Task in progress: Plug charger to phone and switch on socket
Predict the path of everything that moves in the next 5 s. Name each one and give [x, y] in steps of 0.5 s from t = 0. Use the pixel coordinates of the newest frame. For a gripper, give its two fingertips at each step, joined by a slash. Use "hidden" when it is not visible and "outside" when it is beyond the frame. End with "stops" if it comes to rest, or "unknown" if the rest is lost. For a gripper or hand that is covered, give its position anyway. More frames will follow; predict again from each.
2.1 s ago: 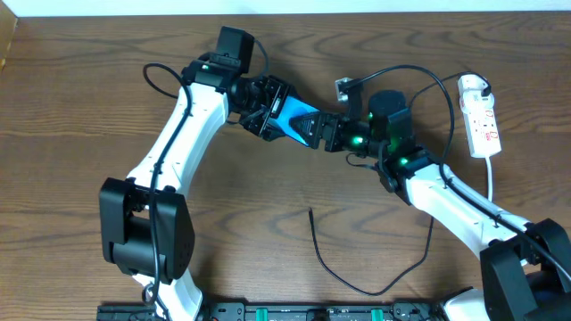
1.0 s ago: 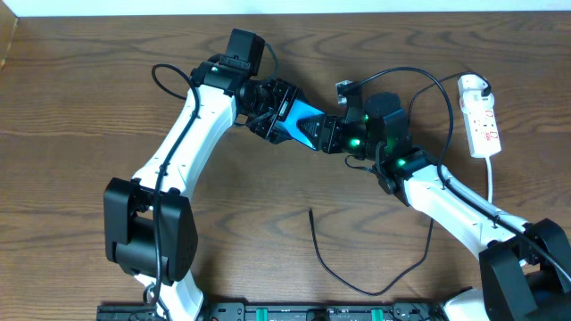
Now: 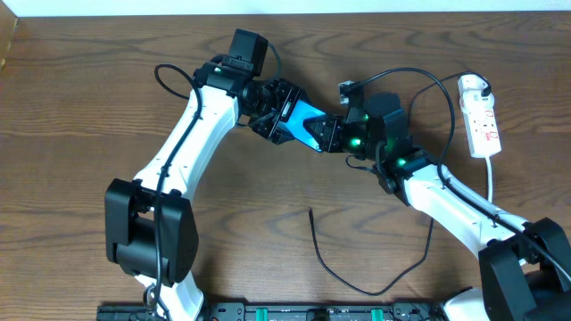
blue-screen smartphone: [302, 123] [300, 126] [313, 117] [329, 103] [321, 89] [313, 93] stops
robot's left gripper: [294, 133]/[308, 105] [298, 124]/[307, 105] [285, 120]/[298, 83] [288, 108]/[301, 71] [284, 102]/[296, 65] [286, 95]/[295, 59] [296, 96]/[304, 66] [300, 91]/[306, 68] [300, 89]/[306, 70] [306, 90]/[311, 74] [307, 87]/[311, 75]
robot's right gripper: [305, 123]/[306, 123] [303, 127]/[303, 127] [322, 114]/[322, 114] [338, 106]/[338, 106] [330, 86]/[330, 86] [318, 94]/[318, 94] [317, 94]/[317, 94] [319, 91]/[319, 92] stops

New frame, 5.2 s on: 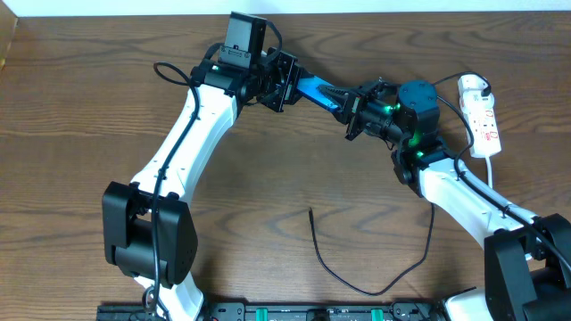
blue-screen smartphone: [313, 91] [313, 91] [313, 89] [315, 90] [299, 83] [276, 73] [273, 73] [275, 79] [273, 82] [255, 73] [231, 64]
robot's left gripper: [307, 86]/[311, 76] [308, 84]/[310, 77] [308, 82]/[310, 78] [306, 82]/[307, 80] [289, 76]/[290, 74] [259, 66]/[259, 64] [263, 67]/[263, 65] [267, 71]/[267, 69] [267, 71]/[268, 69] [264, 53]/[265, 52] [226, 44]/[226, 43]
robot's right gripper: [319, 90]/[319, 90] [318, 90]/[318, 90] [319, 89]/[319, 89] [317, 77]/[311, 105] [320, 74]/[312, 105] [337, 69]/[333, 107] [327, 88]/[343, 103] [321, 111]/[342, 110] [322, 129]/[342, 126] [318, 153]/[342, 153] [304, 169]/[344, 161]

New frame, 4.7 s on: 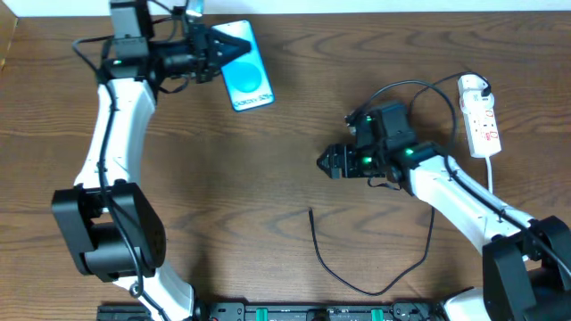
blue-screen smartphone: [243, 65] [223, 63] [215, 62] [214, 62] [201, 60] [201, 60] [201, 60] [201, 59] [189, 58] [182, 48] [184, 45]
black charger cable: [432, 218] [432, 218] [432, 218] [432, 218] [432, 218] [432, 218] [432, 218] [429, 217] [418, 209] [393, 202] [375, 189]
robot's left gripper: [246, 47]/[246, 46] [224, 44]/[225, 43] [219, 43]/[219, 42] [219, 43]/[219, 42] [206, 41]/[206, 40] [206, 40]/[206, 40] [206, 40]/[206, 40] [206, 40]/[206, 39] [193, 39]/[193, 38] [185, 27]/[185, 26] [189, 24]/[189, 23]
robot's right gripper: [319, 163]/[349, 162] [293, 179]/[329, 168] [292, 198]/[335, 194] [286, 212]/[329, 207] [283, 222]/[321, 217] [287, 226]/[321, 220] [296, 230]/[309, 228] [300, 230]/[300, 230] [280, 205]/[280, 205] [247, 159]/[247, 159] [232, 139]/[232, 139]

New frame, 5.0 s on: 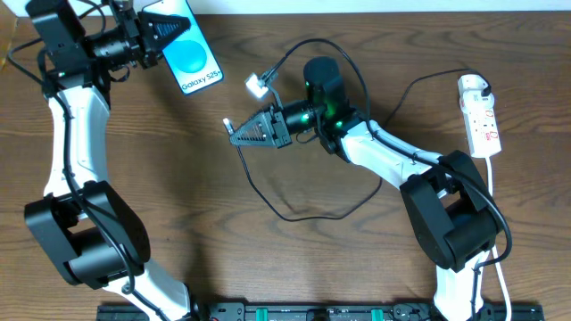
blue-screen smartphone: [184, 45] [200, 43] [204, 44] [208, 46] [211, 46] [212, 46] [213, 46] [215, 45] [216, 44] stops
black charger cable: [375, 189] [370, 185] [369, 184] [368, 184] stops
robot's left gripper: [189, 24]/[189, 23] [207, 23]/[207, 22] [210, 23]/[210, 23] [217, 24]/[217, 24] [220, 24]/[220, 24] [220, 24]/[220, 24] [220, 25]/[220, 24] [224, 25]/[224, 25] [223, 23]/[223, 22] [221, 18]/[221, 17] [222, 18]/[222, 17]
robot's right gripper: [232, 139]/[232, 139] [234, 128]/[234, 128] [234, 127]/[234, 127] [233, 123]/[233, 123] [239, 116]/[239, 116] stops

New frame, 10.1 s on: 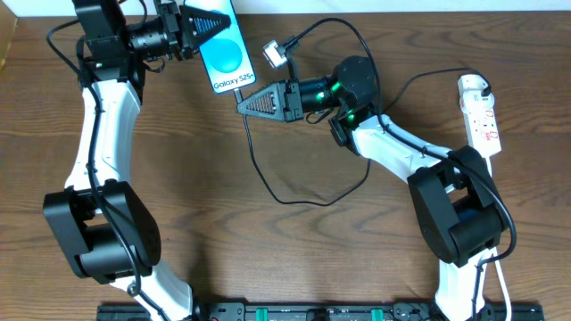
blue-screen smartphone: [221, 44] [216, 45] [198, 45] [203, 45] [236, 64] [280, 90] [311, 116] [331, 135] [333, 141] [330, 143] [327, 146]
black charger cable: [365, 181] [361, 180] [353, 177] [353, 177] [360, 178] [387, 190] [406, 201] [421, 208] [424, 210] stops
robot's left gripper: [229, 22]/[229, 21] [222, 23]/[222, 22] [204, 22]/[204, 21] [208, 23]/[208, 22] [248, 46]/[248, 46] [290, 73]/[291, 73] [321, 104]/[322, 104] [342, 125]/[342, 124] [339, 128]/[339, 128] [334, 135]/[335, 134] [332, 135]/[336, 134]
robot's right gripper: [240, 108]/[240, 108] [244, 98]/[242, 94] [250, 102]/[259, 113] [274, 115]/[295, 128] [329, 111]/[369, 120] [363, 112]/[410, 122] [366, 120]/[413, 129] [368, 125]/[415, 134] stops

